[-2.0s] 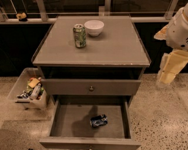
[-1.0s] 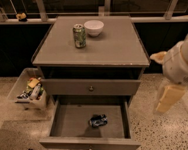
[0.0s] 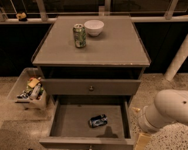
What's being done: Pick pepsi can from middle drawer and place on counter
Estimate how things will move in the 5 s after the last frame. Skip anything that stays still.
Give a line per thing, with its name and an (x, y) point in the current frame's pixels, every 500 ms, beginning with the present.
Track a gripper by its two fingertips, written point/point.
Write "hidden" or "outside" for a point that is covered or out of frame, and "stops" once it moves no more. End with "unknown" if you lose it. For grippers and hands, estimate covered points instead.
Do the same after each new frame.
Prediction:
robot gripper: (132, 109)/(135, 149) (128, 116)/(132, 149) (121, 118)/(125, 149) (113, 118)/(118, 149) (105, 117)/(110, 149) (104, 115)/(107, 149) (104, 113)/(105, 146) (101, 109)/(103, 141) (95, 104)/(97, 134) (91, 102)/(95, 131) (92, 102)/(97, 131)

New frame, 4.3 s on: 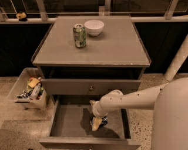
blue pepsi can: (99, 121) (99, 121) (99, 121) (99, 121) (99, 122) (99, 123) (99, 125) (99, 126) (99, 126) (99, 125) (100, 123)
robot gripper: (90, 101)/(94, 130) (92, 102)/(96, 131) (93, 102)/(99, 131) (94, 104)/(100, 133) (93, 109)/(99, 135) (92, 114)/(98, 137) (91, 118)/(96, 137) (91, 121)/(95, 137) (91, 121)/(95, 136) (92, 120)/(95, 134) (93, 117)/(97, 133)

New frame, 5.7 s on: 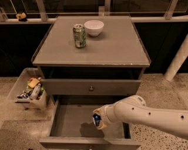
blue pepsi can: (100, 119) (99, 115) (94, 104) (87, 88) (86, 86) (87, 68) (87, 49) (88, 47) (98, 42) (105, 39) (108, 35)
robot gripper: (93, 112)/(98, 129) (91, 108)/(97, 126) (86, 97)/(95, 116) (79, 80)/(90, 102) (78, 77)/(89, 100) (78, 60)/(91, 82) (77, 43)/(91, 62) (79, 41)/(93, 60) (89, 36)/(102, 54) (96, 36)/(109, 50) (100, 32)/(112, 46)

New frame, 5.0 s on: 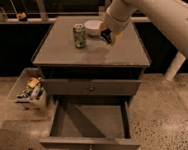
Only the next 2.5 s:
blue pepsi can: (108, 35) (110, 42) (112, 49) stops
robot gripper: (100, 32)/(112, 46) (102, 39)/(113, 52) (104, 47)/(114, 57) stops

